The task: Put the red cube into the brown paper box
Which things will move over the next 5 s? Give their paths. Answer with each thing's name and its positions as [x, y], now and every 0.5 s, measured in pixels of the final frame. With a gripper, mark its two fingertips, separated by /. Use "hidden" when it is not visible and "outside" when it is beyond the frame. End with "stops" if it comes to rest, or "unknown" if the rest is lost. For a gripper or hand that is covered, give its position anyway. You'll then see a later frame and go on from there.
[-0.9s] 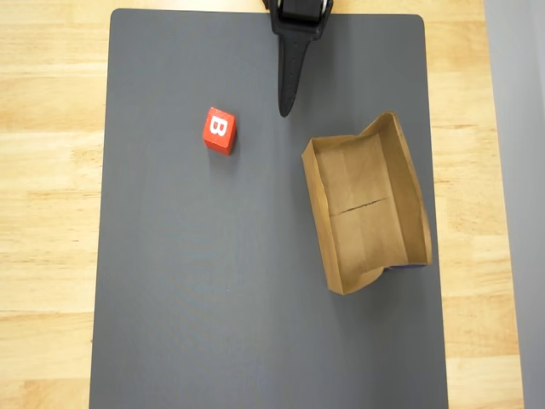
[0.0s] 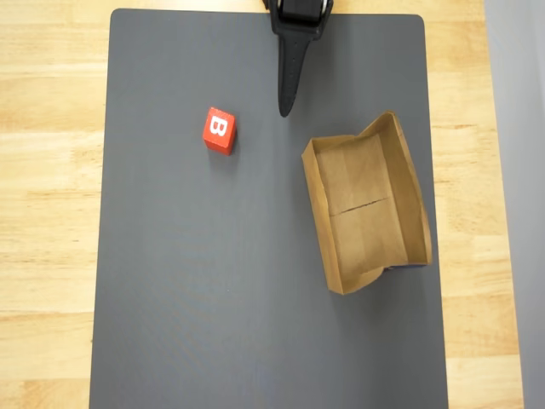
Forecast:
black robot gripper: [284, 115]/[284, 112] [284, 115]/[284, 112] [284, 115]/[284, 112] [284, 115]/[284, 112] [284, 115]/[284, 112] [286, 116]/[286, 112] [287, 116]/[287, 112] [283, 117]/[283, 114] [263, 111]/[264, 107] [225, 127]/[233, 105] [212, 146]/[220, 108]

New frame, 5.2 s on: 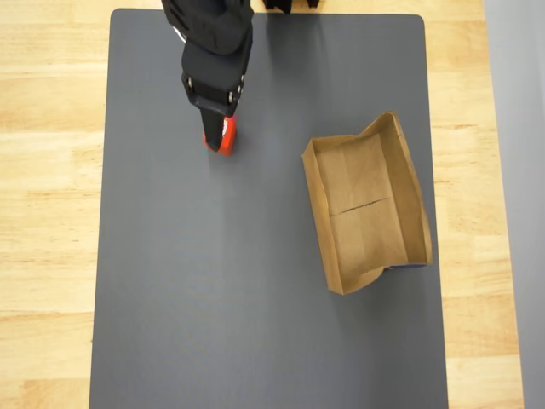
red cube: [220, 131] [220, 131] [217, 137] [222, 140] [252, 154] [304, 171] [367, 178] [328, 179] stops
black robot gripper: [215, 150]/[221, 109] [204, 164]/[216, 118] [206, 161]/[215, 125] [214, 162]/[220, 128] [244, 174]/[249, 143] [297, 191]/[298, 160] [366, 201]/[356, 167] [349, 213]/[331, 166] [284, 143]/[285, 129] [287, 122]/[288, 117] [294, 118]/[294, 114]

